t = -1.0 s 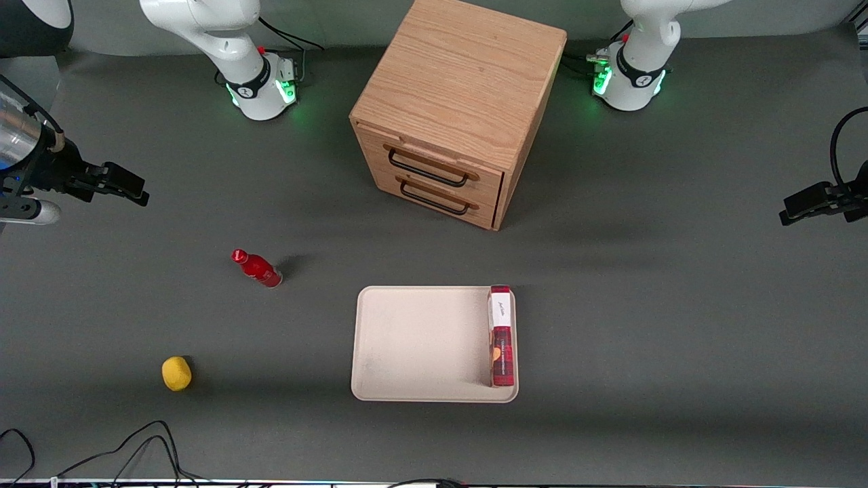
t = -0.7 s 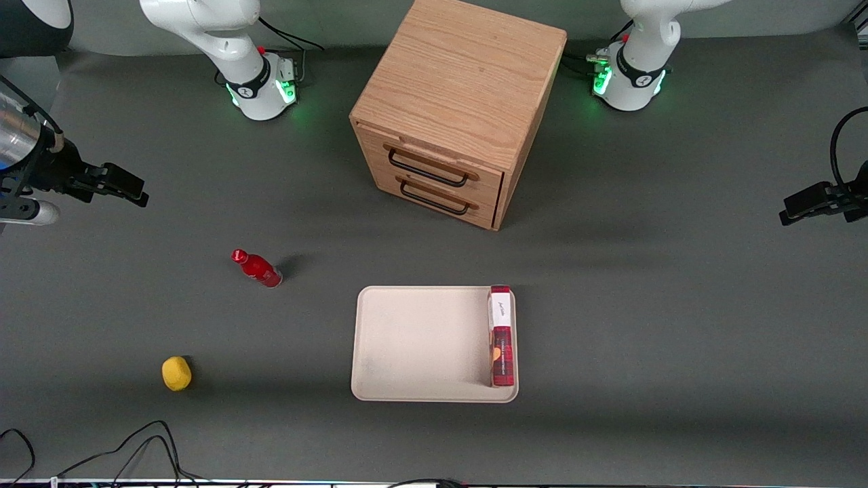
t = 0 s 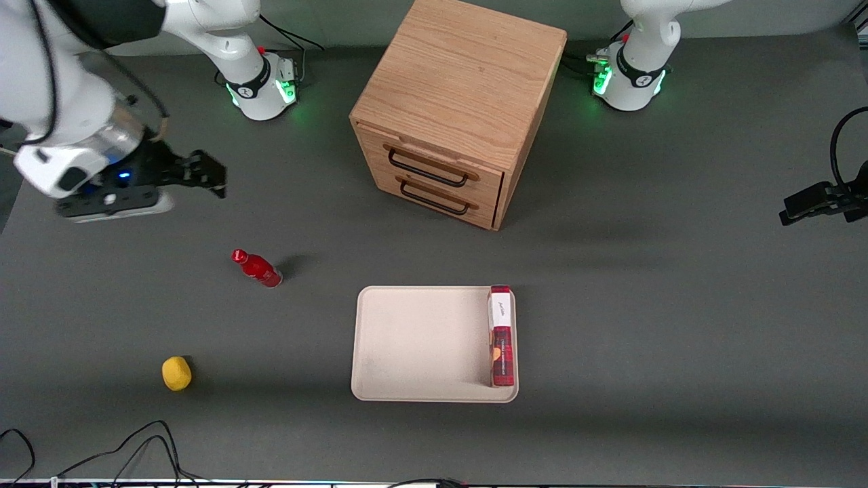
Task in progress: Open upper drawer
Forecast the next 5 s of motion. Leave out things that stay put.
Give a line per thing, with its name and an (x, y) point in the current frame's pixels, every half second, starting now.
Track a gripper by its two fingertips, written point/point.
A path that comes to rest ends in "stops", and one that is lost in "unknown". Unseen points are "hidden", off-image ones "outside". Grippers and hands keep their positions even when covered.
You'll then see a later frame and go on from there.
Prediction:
wooden upper drawer with black handle: (450, 119) (450, 119) (450, 119) (450, 119) (450, 119) (450, 119) (449, 123) (447, 127) (445, 131) (439, 145) (432, 160)
gripper: (168, 201)/(221, 194) (283, 194)/(331, 172) (372, 176)/(403, 138) (383, 184)/(406, 142) (399, 202)/(418, 161) (407, 208)/(424, 169) (412, 208)/(428, 169) (411, 213)/(427, 175) (406, 228)/(422, 190) (394, 244)/(411, 206) (386, 256)/(406, 218)

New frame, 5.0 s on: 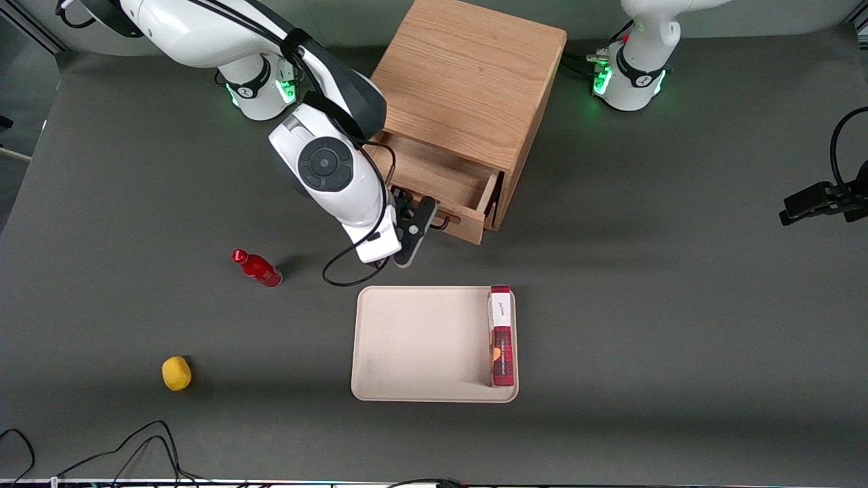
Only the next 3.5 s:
wooden upper drawer with black handle: (433, 159) (426, 172) (421, 184) (416, 195) (411, 205) (409, 212) stops
gripper: (387, 255)/(406, 217) (376, 272)/(397, 234) (372, 284)/(393, 246) (363, 295)/(385, 256) (355, 307)/(377, 268) (353, 312)/(376, 272) (351, 318)/(375, 277) (298, 322)/(336, 279)

